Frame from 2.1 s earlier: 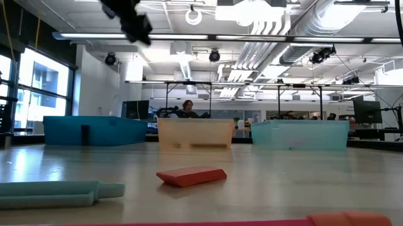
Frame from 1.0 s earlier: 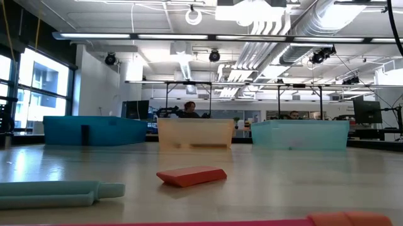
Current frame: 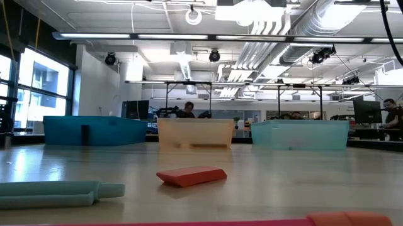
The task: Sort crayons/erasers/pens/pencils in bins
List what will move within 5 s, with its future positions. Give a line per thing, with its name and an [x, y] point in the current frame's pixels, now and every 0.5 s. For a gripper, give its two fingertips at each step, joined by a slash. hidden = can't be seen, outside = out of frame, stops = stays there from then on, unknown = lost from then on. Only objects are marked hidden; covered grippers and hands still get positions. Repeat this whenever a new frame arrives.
robot's left gripper: outside outside [188, 0]/outside [159, 50]/[159, 50] [126, 78]/[126, 78] [110, 100]/[110, 100] [108, 114]/[108, 114] [105, 116]/[107, 116] [106, 114]/[111, 114] [121, 85]/[125, 84] [118, 58]/[121, 55]
robot's right gripper: outside outside outside outside [207, 21]/[213, 24] [203, 25]/[210, 30] [194, 28]/[203, 35] [184, 35]/[195, 43] [180, 28]/[193, 37] [181, 15]/[193, 28] outside/[205, 2]

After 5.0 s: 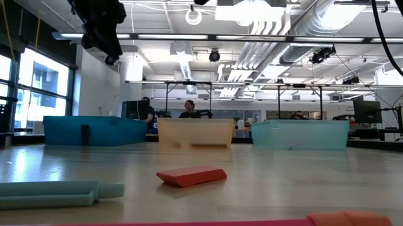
pink pencil with orange eraser cap: [220, 223] [220, 223] [220, 223] [211, 221] [195, 218] [186, 217] [188, 219] [196, 198] [187, 126] [184, 59] [190, 46]
robot's left gripper: [118, 58]/[121, 55] [118, 60]/[121, 57] [111, 63]/[114, 60] [108, 64]/[111, 61] stops
robot's right gripper: outside/[205, 2] outside outside/[292, 1] outside/[317, 162] outside/[297, 225] outside outside outside [299, 120]/[299, 120] [228, 61]/[228, 61] [221, 43]/[221, 43]

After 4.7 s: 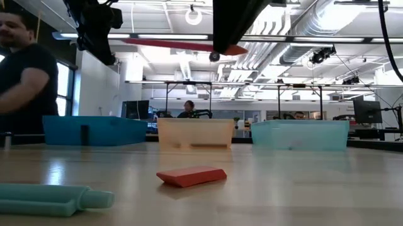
pink pencil with orange eraser cap: [186, 46] [193, 46] [230, 56] [267, 67] [290, 86] [293, 117] hidden hidden hidden hidden hidden
robot's left gripper: [109, 64]/[110, 62] [109, 64]/[110, 62] [111, 64]/[112, 61] [122, 59]/[124, 56] [127, 56]/[130, 53] [127, 56]/[131, 52] [129, 56]/[135, 48] [145, 55]/[148, 45] [135, 43]/[133, 24] outside outside
robot's right gripper: [226, 53]/[227, 53] [222, 52]/[222, 52] [266, 65]/[266, 65] [299, 73]/[299, 73] [306, 94]/[306, 94] [310, 119]/[310, 119] [310, 132]/[311, 131] [304, 124]/[309, 124] [288, 84]/[294, 86] [289, 63]/[296, 67] [292, 47]/[300, 54]

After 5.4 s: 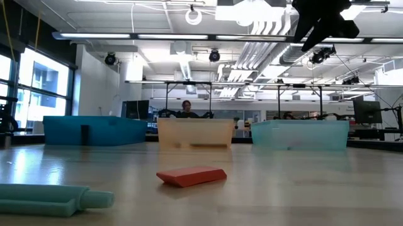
mint green pen: [50, 200] [50, 200] [50, 200] [50, 200] [51, 198] [65, 178] [82, 154] [203, 83] hidden hidden hidden
robot's left gripper: outside [94, 79]/[61, 49] [43, 154]/outside [22, 177]/outside outside outside [46, 173]/[46, 173] [188, 112]/[188, 112] outside outside outside
robot's right gripper: [295, 44]/[302, 51] [298, 46]/[305, 52] [298, 46]/[305, 53] [299, 47]/[306, 53] [300, 47]/[306, 54] [306, 33]/[311, 41] outside outside outside outside outside

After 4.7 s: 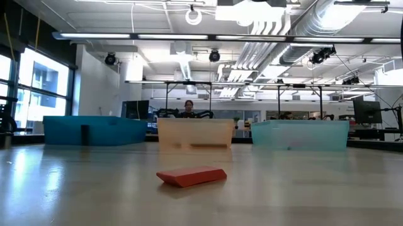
robot's left gripper: outside outside outside outside outside outside outside [331, 10]/outside [260, 32]/[266, 18] [235, 36]/[242, 22] [225, 43]/[245, 10]

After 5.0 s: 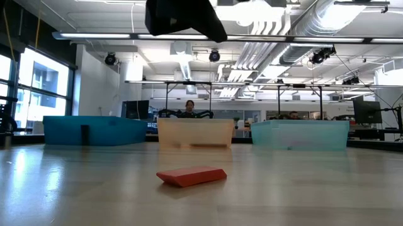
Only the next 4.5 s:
red wedge eraser: [191, 176] [191, 176] [191, 176] [193, 173] [194, 171] [196, 173] [209, 151] [214, 106] [183, 84] [152, 63]
robot's left gripper: [225, 43]/[245, 10] [192, 83]/[220, 56] [189, 140]/[219, 129] [178, 181]/[205, 186] [169, 198]/[181, 217] [175, 203]/[178, 210] [195, 172]/[197, 175] [227, 77]/[230, 74] [203, 12]/[205, 9] [157, 29]/[159, 28]

